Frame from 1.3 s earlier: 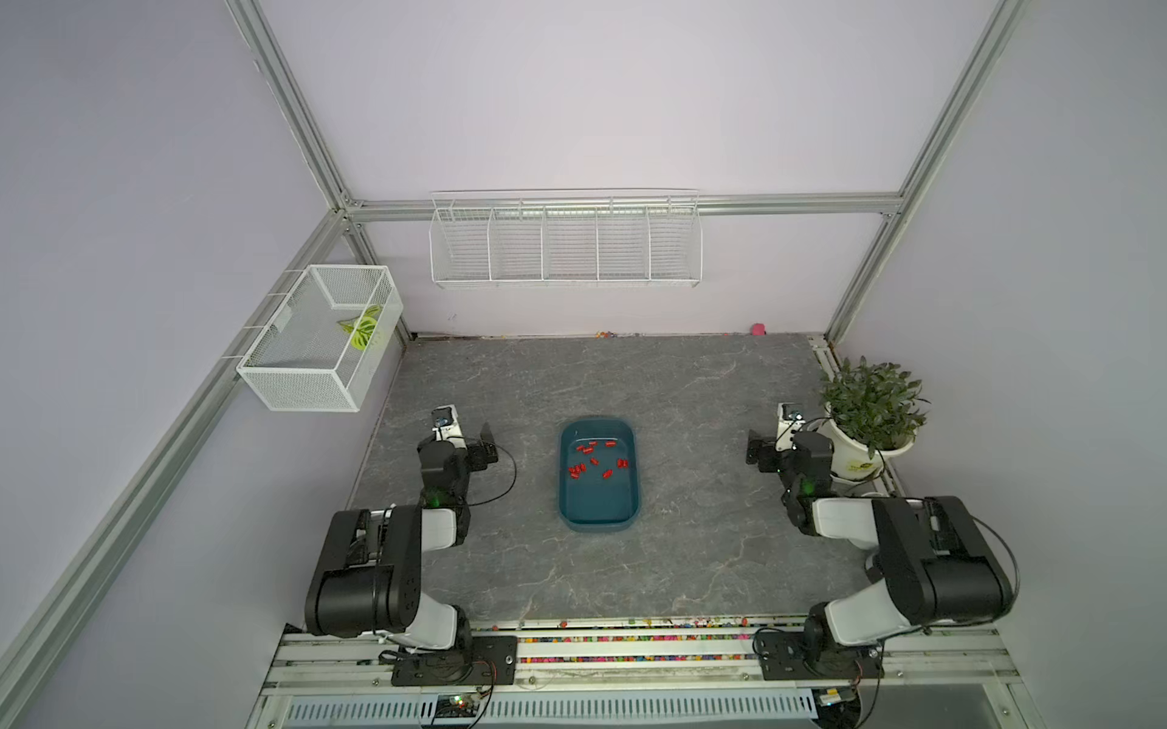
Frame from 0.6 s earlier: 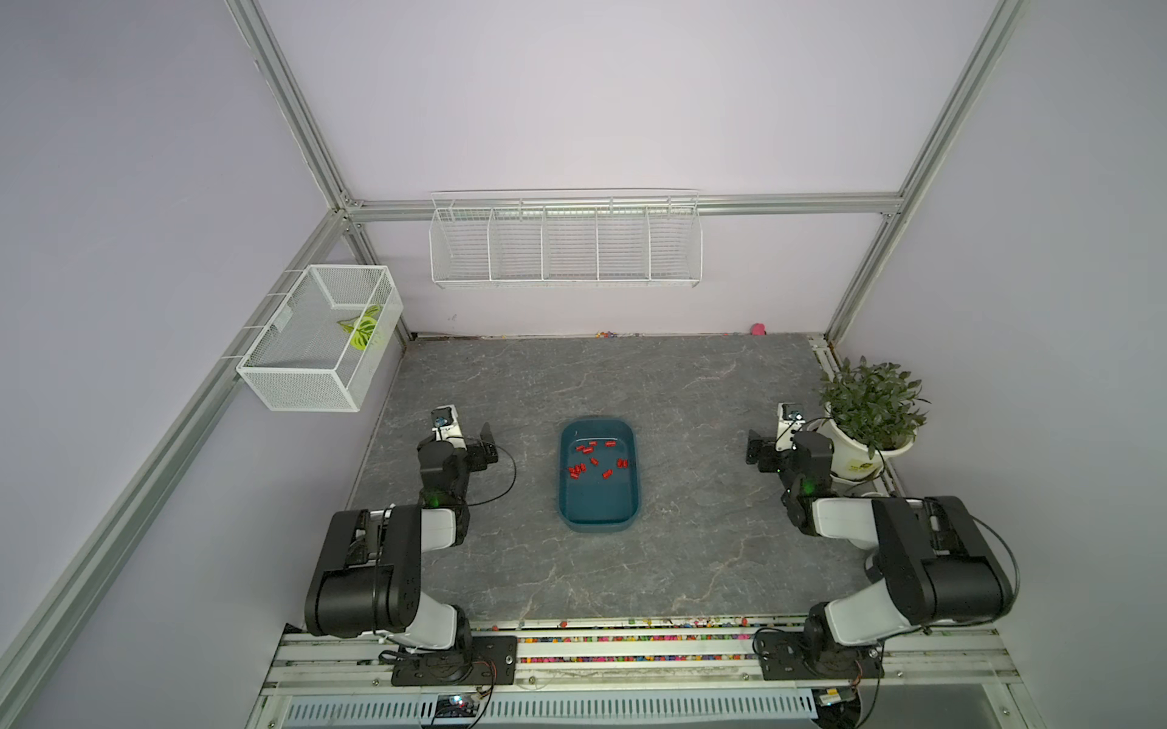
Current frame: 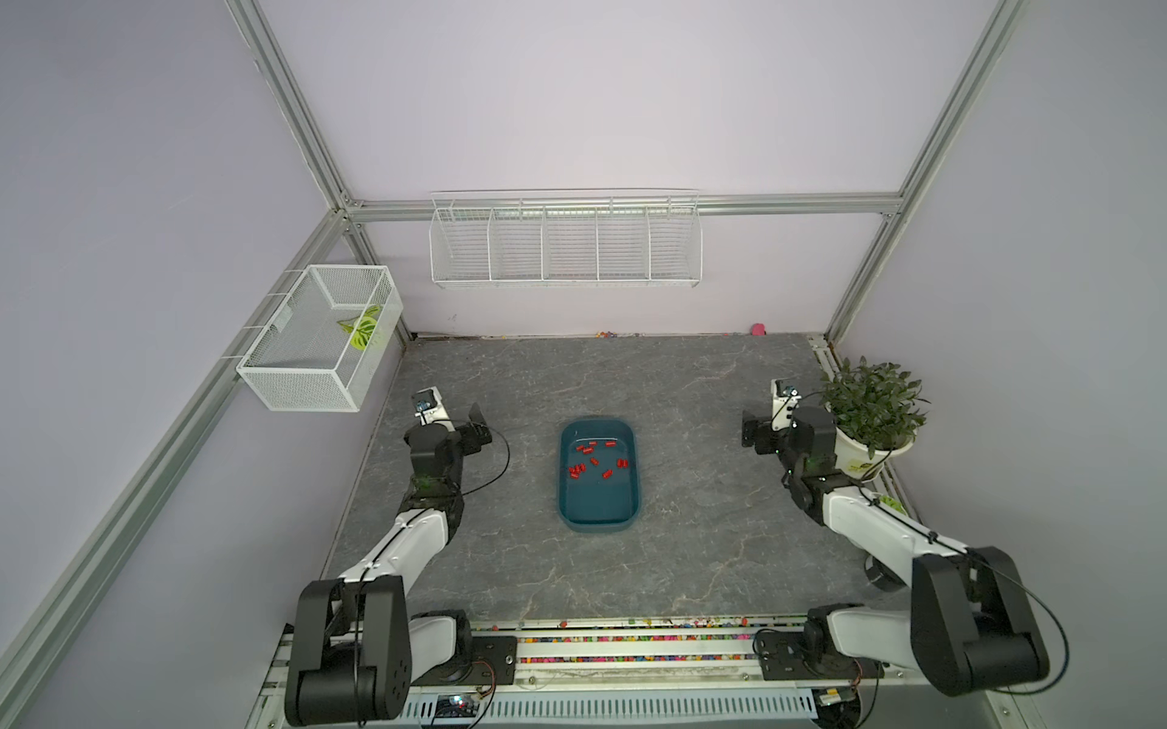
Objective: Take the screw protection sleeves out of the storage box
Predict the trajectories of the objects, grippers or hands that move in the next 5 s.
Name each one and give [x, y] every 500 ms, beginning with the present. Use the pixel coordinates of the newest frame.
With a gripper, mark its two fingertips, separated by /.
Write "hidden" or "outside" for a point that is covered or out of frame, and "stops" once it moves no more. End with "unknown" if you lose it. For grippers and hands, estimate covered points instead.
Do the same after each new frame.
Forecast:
left gripper: [474, 405]/[489, 432] [490, 411]/[503, 436] [507, 418]/[517, 441] [520, 423]/[529, 445] stops
right gripper: [746, 412]/[744, 439] [694, 424]/[696, 445] [643, 435]/[649, 451] [599, 448]/[608, 459] [586, 464]/[595, 474] stops

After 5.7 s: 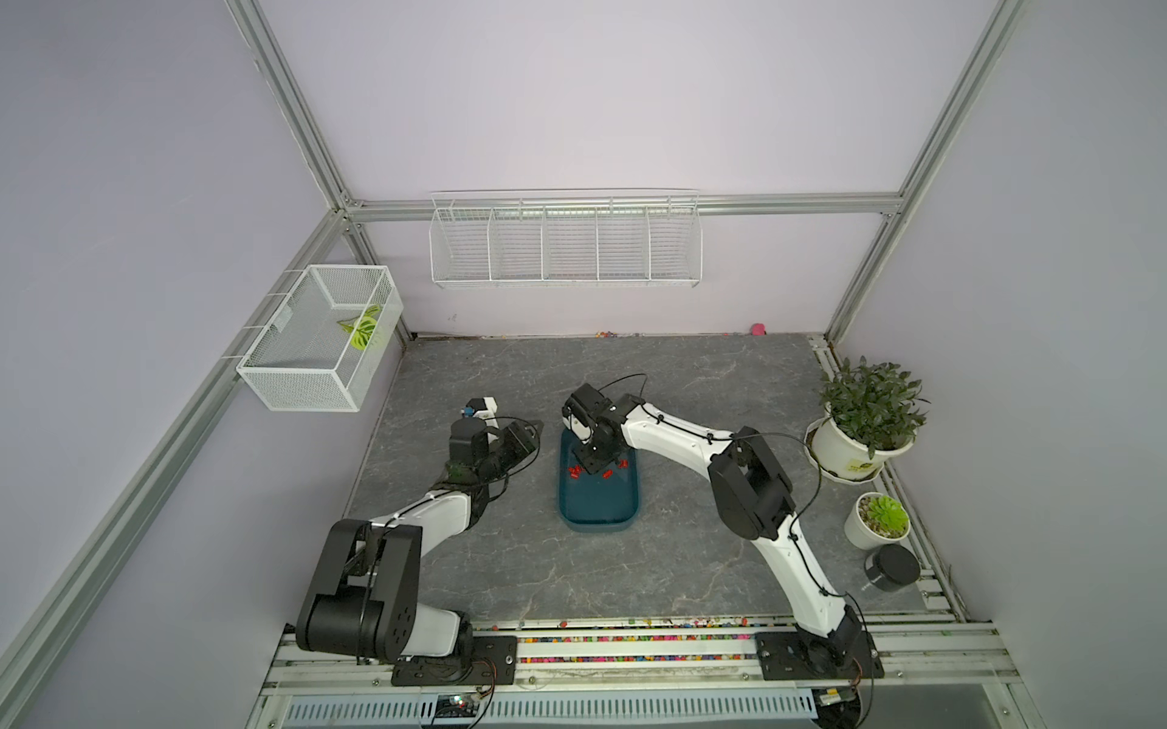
right gripper: [591, 463]/[594, 467] [594, 458]/[599, 464] [594, 456]/[601, 463] [591, 460]/[599, 466] [589, 461]/[597, 467] [591, 463]/[594, 465] [596, 460]/[600, 462] [615, 451]/[619, 453] [638, 446]/[642, 447] [665, 449]/[669, 451] [677, 452]/[680, 454]

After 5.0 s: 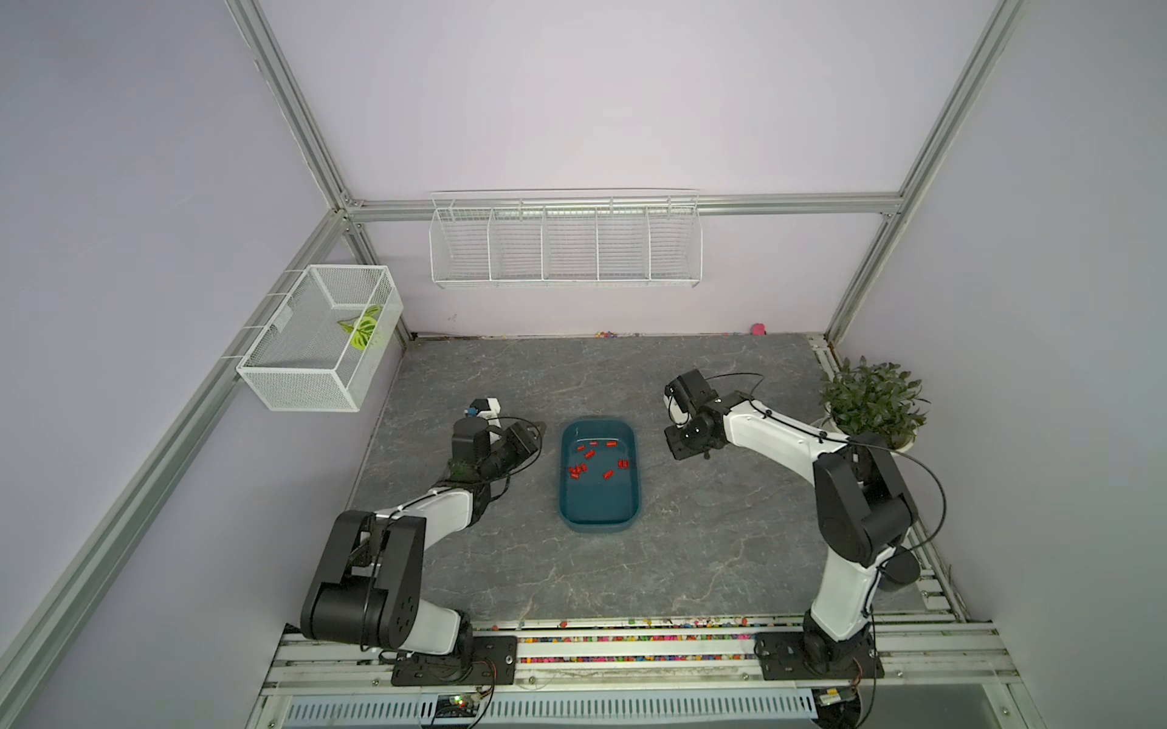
right gripper: [677, 452]/[680, 454] [678, 455]/[682, 456] [680, 457]/[684, 459] [677, 456]/[686, 461] [670, 452]/[679, 459] [633, 460]/[642, 469] [604, 469]/[614, 477] stops

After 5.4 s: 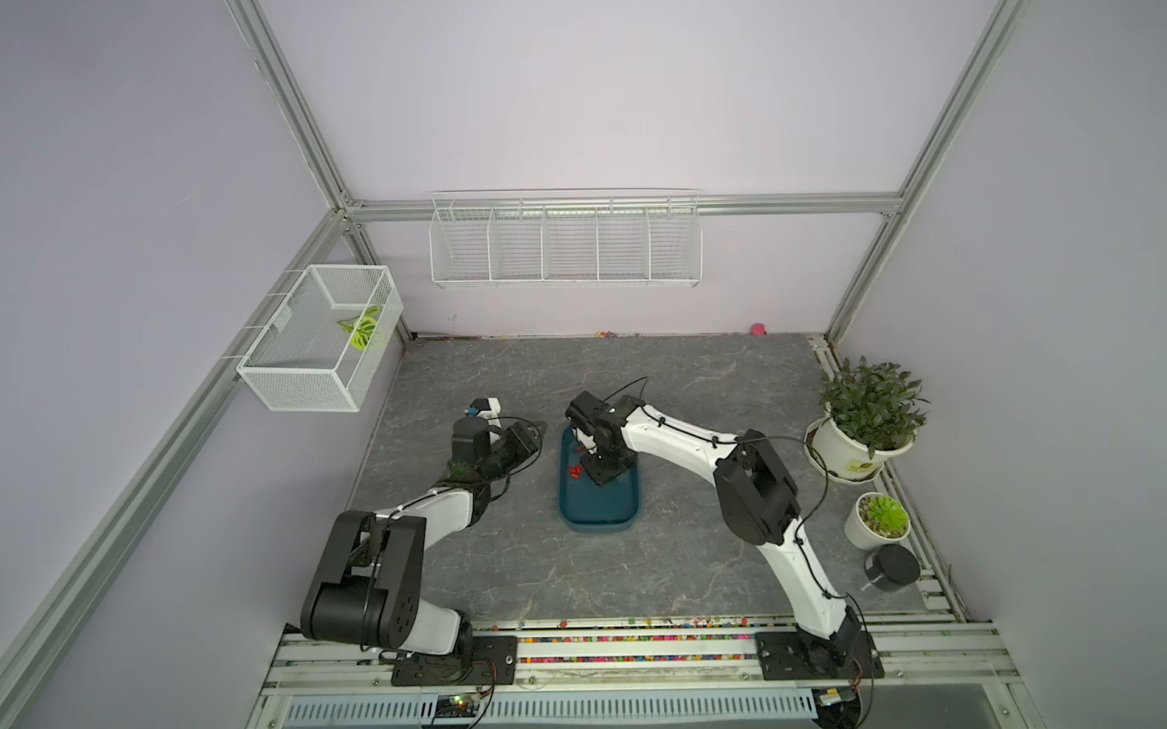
right gripper: [600, 472]/[609, 477] [601, 472]/[608, 477] [603, 473]/[607, 476] [604, 474]/[607, 476] [608, 472]/[612, 474] [627, 460]/[630, 462] [650, 454]/[653, 456] [666, 455]/[669, 457] stops

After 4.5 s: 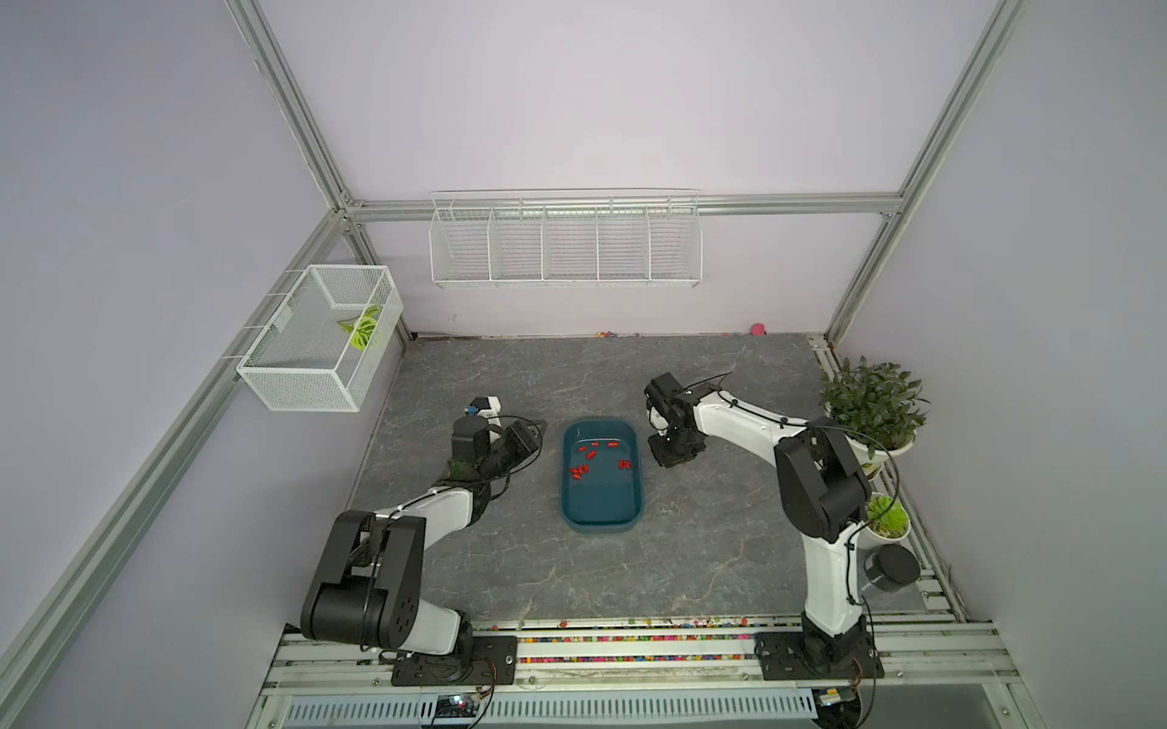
left gripper: [527, 425]/[536, 447] [527, 425]/[536, 447] [546, 431]/[548, 450] [565, 438]/[560, 453] [568, 442]/[563, 455] stops
right gripper: [666, 461]/[669, 463] [664, 461]/[671, 465] [644, 453]/[651, 460] [624, 446]/[632, 454] [603, 453]/[611, 462] [589, 463]/[596, 472] stops

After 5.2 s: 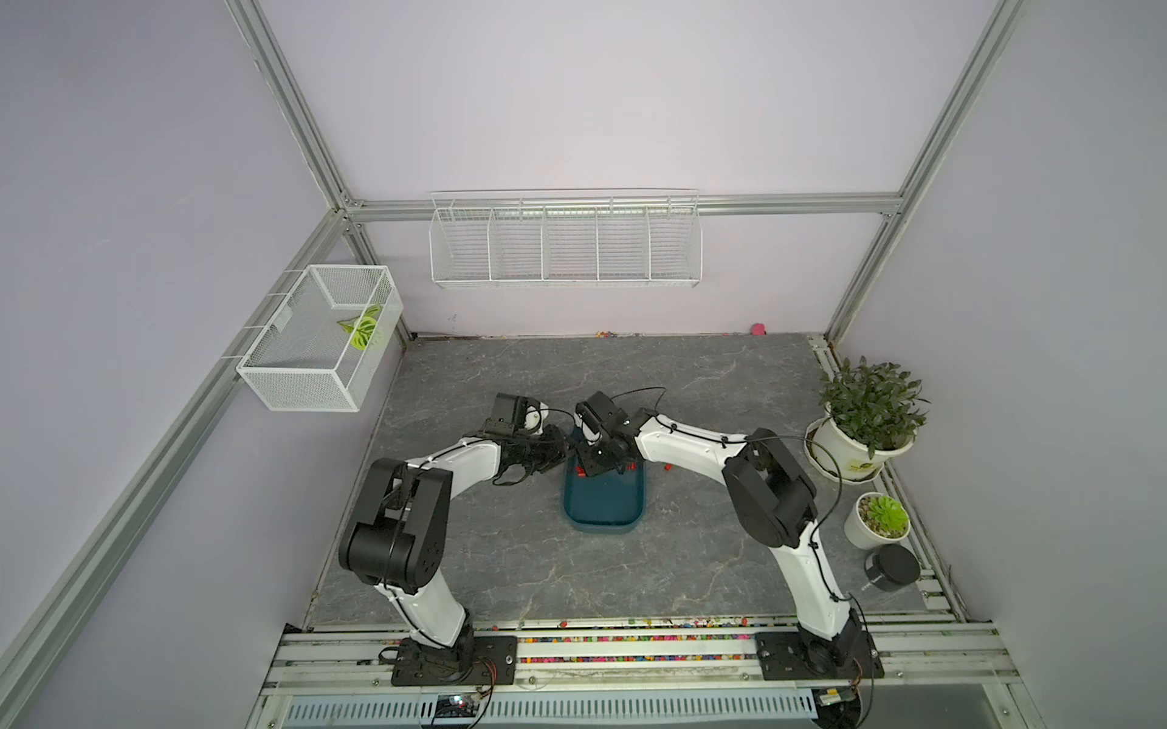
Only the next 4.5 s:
right gripper: [587, 467]/[591, 470] [587, 467]/[591, 470] [593, 462]/[596, 466] [611, 453]/[613, 457] [658, 441]/[660, 445] [669, 448]/[671, 452] stops

